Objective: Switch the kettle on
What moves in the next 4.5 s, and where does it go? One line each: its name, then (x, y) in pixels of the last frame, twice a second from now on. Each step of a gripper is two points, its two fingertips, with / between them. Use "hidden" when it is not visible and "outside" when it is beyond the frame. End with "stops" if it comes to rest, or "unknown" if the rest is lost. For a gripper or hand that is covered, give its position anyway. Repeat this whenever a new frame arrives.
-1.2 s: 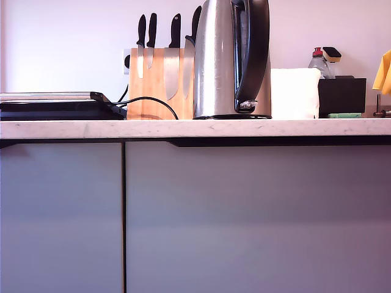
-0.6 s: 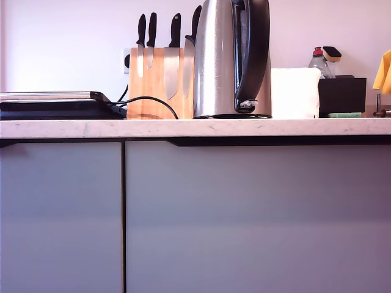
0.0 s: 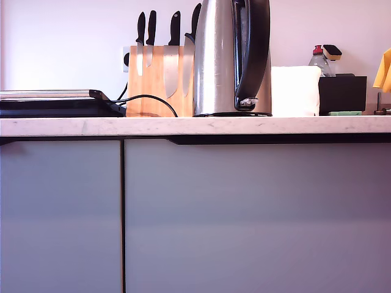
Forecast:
black robot gripper: outside outside (289, 72)/(292, 74) (255, 87)/(258, 88) (250, 94)/(252, 95) (253, 95)/(255, 96) (253, 96)/(255, 97) (255, 85)/(258, 87) (265, 67)/(267, 68) (305, 38)/(309, 39)

